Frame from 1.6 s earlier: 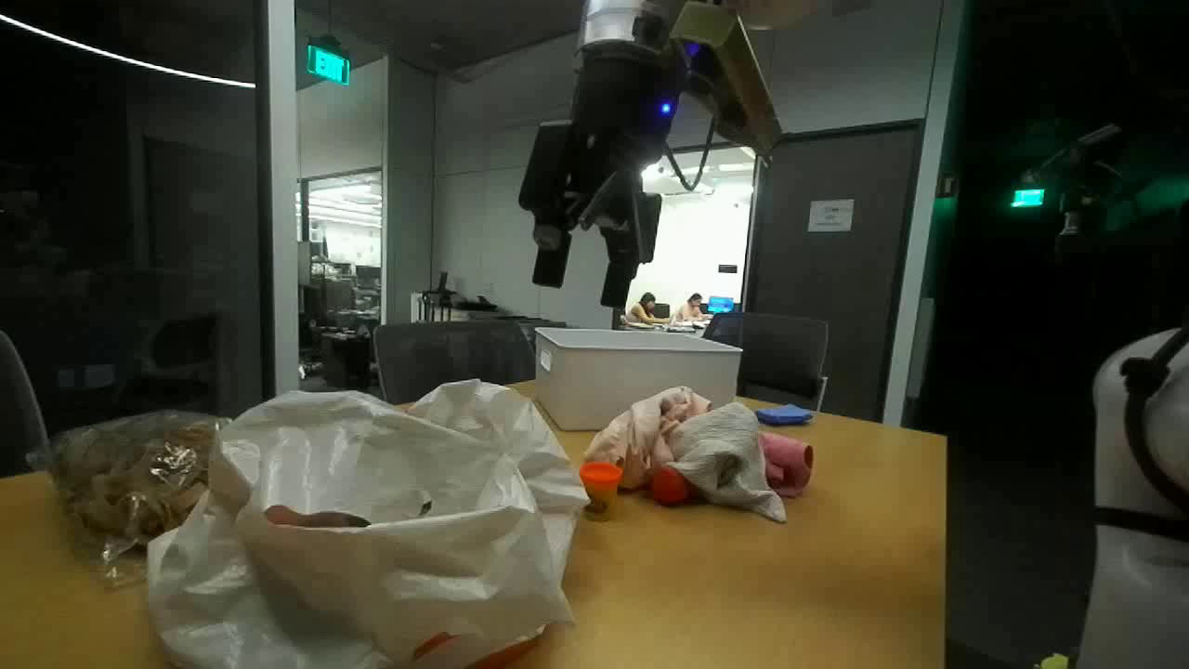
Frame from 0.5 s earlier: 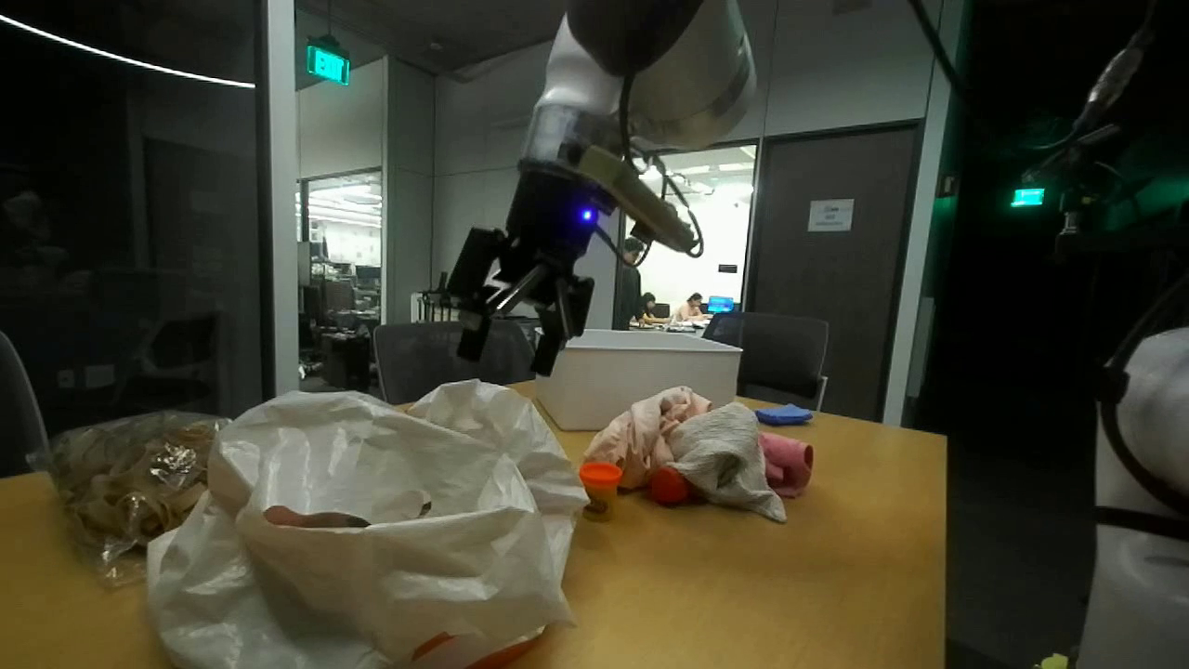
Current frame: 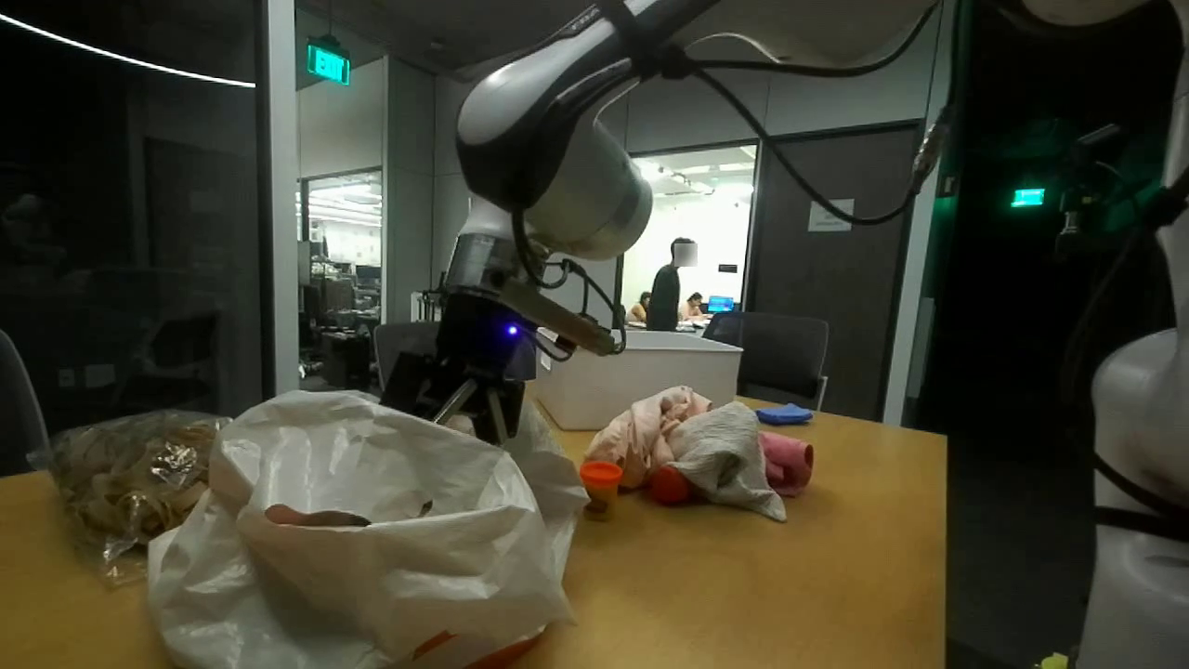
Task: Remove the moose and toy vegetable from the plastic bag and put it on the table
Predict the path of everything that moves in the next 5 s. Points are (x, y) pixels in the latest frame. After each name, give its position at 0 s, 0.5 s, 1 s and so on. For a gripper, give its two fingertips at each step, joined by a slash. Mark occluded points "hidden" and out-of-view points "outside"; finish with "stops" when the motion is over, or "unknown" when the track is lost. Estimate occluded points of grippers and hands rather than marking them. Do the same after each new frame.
white and red plastic bag: (368, 530) (363, 524) (362, 516) (370, 503) (387, 483) (439, 473) (463, 482) (461, 497) stops
brown plush moose: hidden hidden hidden hidden (481, 336) (531, 329) (571, 337) (590, 356) hidden hidden hidden
gripper: (474, 480)/(406, 481) (449, 493)/(392, 500) (430, 485)/(408, 487) (422, 453)/(414, 453) (450, 345)/(442, 343) (571, 289)/(565, 290) (589, 308)/(586, 312) (614, 281)/(609, 291) (608, 284)/(576, 311) (550, 302)/(493, 312) (533, 396)/(471, 396)

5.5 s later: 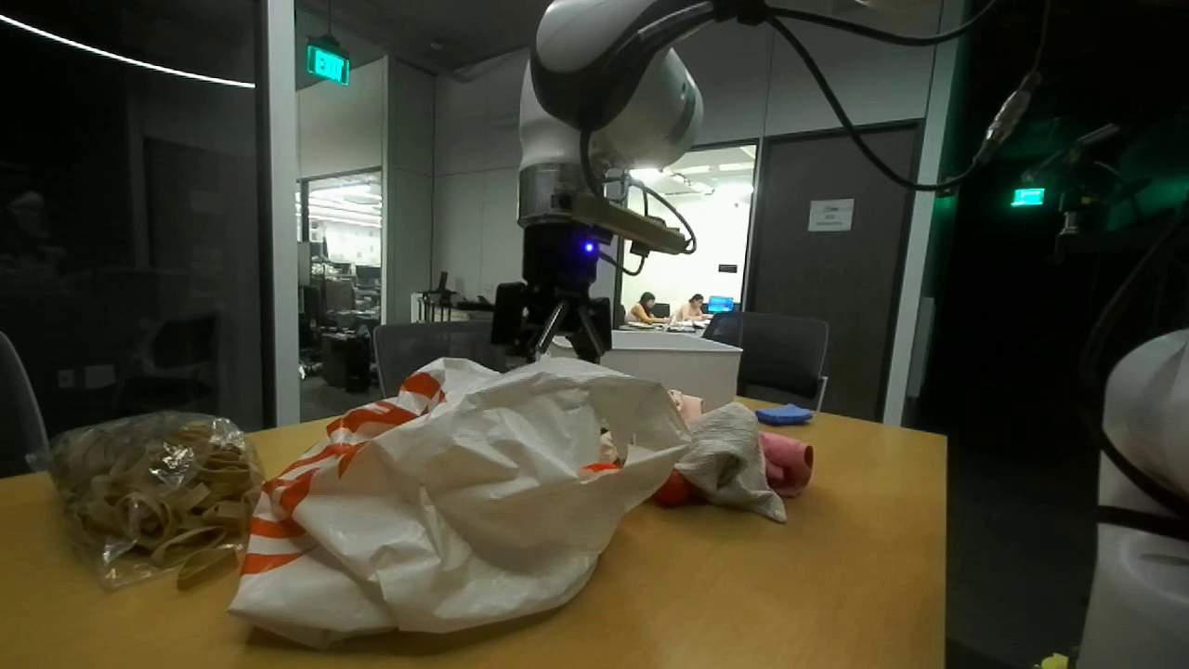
gripper: (584, 393)/(529, 399) (560, 431)/(512, 438) (532, 460)/(492, 482) (503, 484)/(464, 507) (514, 492)/(491, 506) (503, 510)/(489, 520) (491, 529)/(467, 551) (473, 533)/(468, 537) (472, 505)/(472, 505) (531, 405)/(531, 405) (546, 401)/(530, 404)

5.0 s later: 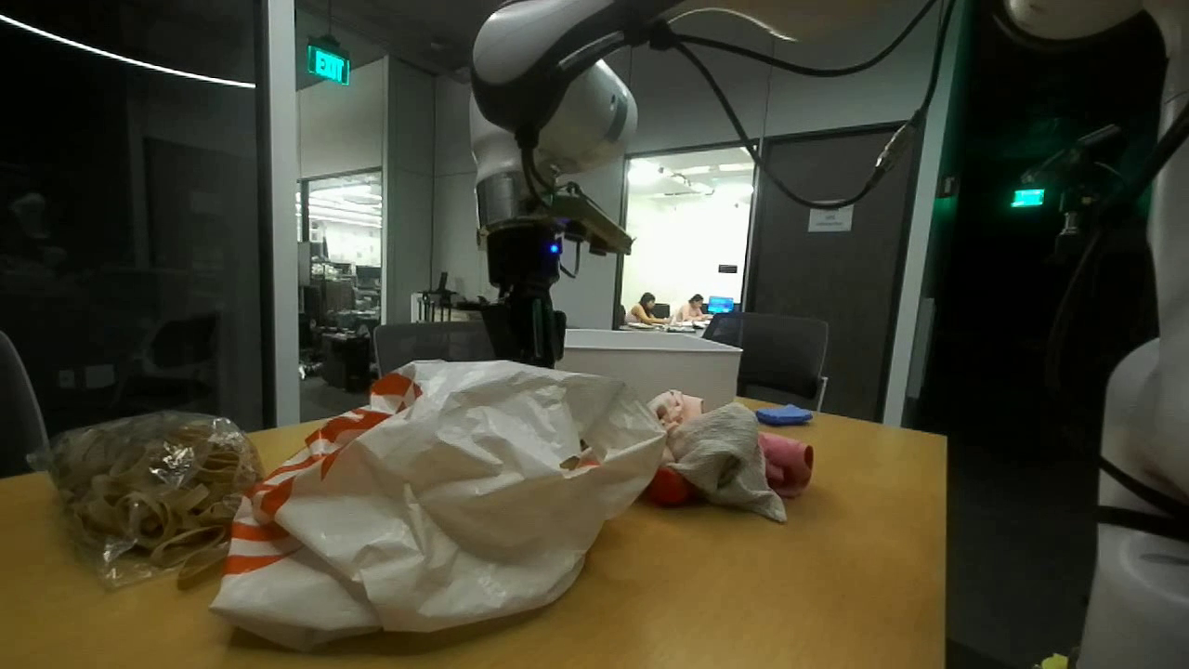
white and red plastic bag: (439, 500) (439, 500) (434, 499) (428, 498) (409, 504) (413, 503) (418, 500) (418, 499) (419, 500) (426, 498) (430, 497)
gripper: (546, 401)/(530, 404) (513, 452)/(477, 462) (427, 471)/(380, 460) (424, 525)/(386, 529) (399, 537)/(377, 544) (401, 528)/(400, 529) (434, 483)/(430, 484) (438, 482)/(420, 484) (446, 491)/(419, 495) (467, 499)/(426, 509) (469, 514)/(435, 523)

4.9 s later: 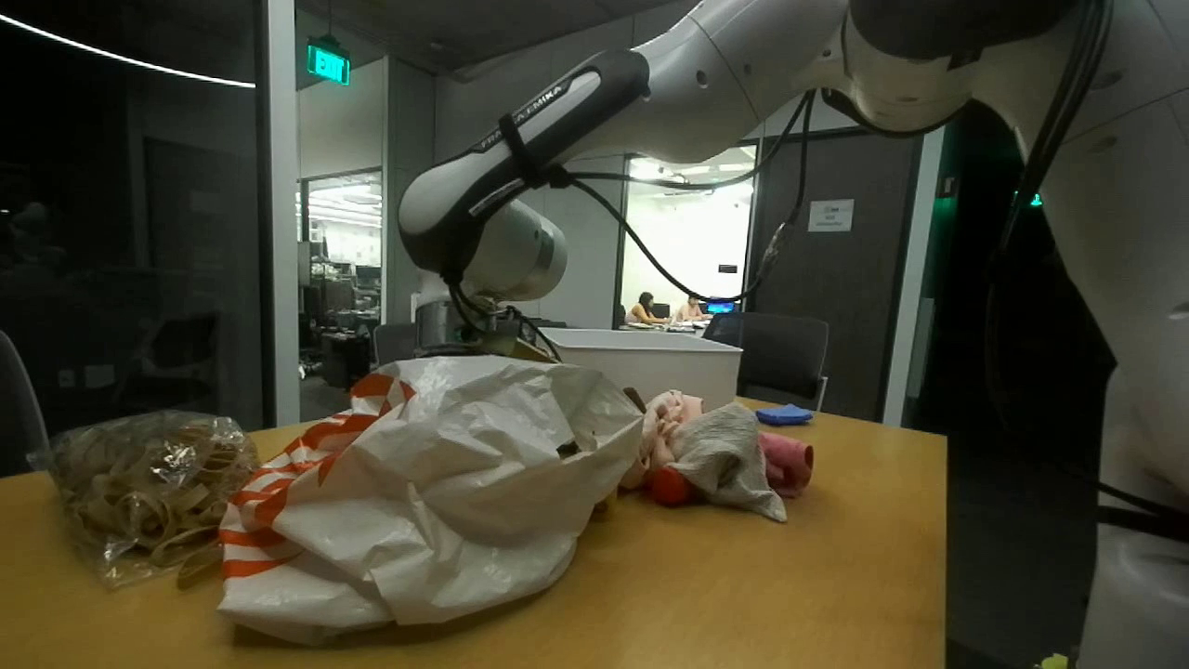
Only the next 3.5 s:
toy vegetable with green leaves: hidden hidden hidden hidden (542, 312) (579, 368) (621, 432) (662, 496)
gripper: (471, 513)/(433, 523) (456, 516)/(443, 519) (468, 486)/(464, 487) (537, 374)/(534, 376) (566, 306)/(562, 309) (646, 293)/(642, 295) (665, 351)/(651, 360) (648, 297)/(598, 308)

